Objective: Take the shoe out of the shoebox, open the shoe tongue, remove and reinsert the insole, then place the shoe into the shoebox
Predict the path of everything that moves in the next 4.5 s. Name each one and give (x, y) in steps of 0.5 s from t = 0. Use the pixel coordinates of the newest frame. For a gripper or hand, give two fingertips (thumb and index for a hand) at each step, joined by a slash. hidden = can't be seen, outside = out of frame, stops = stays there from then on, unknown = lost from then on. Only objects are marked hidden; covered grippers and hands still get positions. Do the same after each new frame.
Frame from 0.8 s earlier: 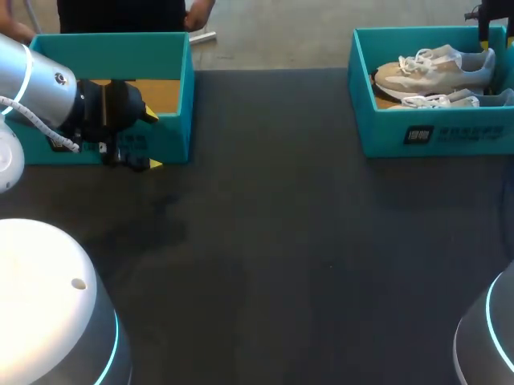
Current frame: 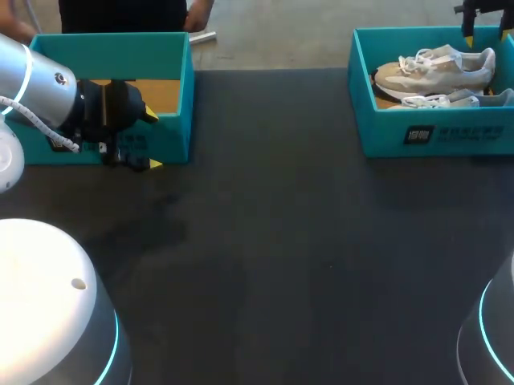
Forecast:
hand on the left: (36, 34)/(31, 43) (37, 32)/(31, 43) (37, 32)/(31, 43) outside outside outside outside outside outside (14, 71)/(4, 80)
hand on the right: (186, 26)/(190, 32) (183, 28)/(189, 33) (183, 28)/(189, 33) (181, 28)/(187, 33) (178, 27)/(184, 32) (176, 26)/(182, 32) (159, 22)/(165, 28) (148, 16)/(152, 23) (143, 12)/(147, 21) (142, 12)/(146, 22)
robot's left gripper: (154, 123)/(158, 163) (154, 123)/(158, 163) (154, 123)/(158, 163) (149, 113)/(159, 150) (138, 93)/(164, 118) (118, 102)/(157, 112) (101, 112)/(144, 106) (86, 110)/(129, 100) (87, 109)/(130, 98) (86, 114)/(131, 114)
robot's right gripper: (471, 44)/(499, 39) (458, 45)/(499, 39) (458, 48)/(500, 44) (458, 52)/(501, 47) (458, 62)/(500, 54) (466, 79)/(509, 72) (467, 97)/(512, 90) (471, 106)/outside (477, 108)/outside (481, 110)/outside

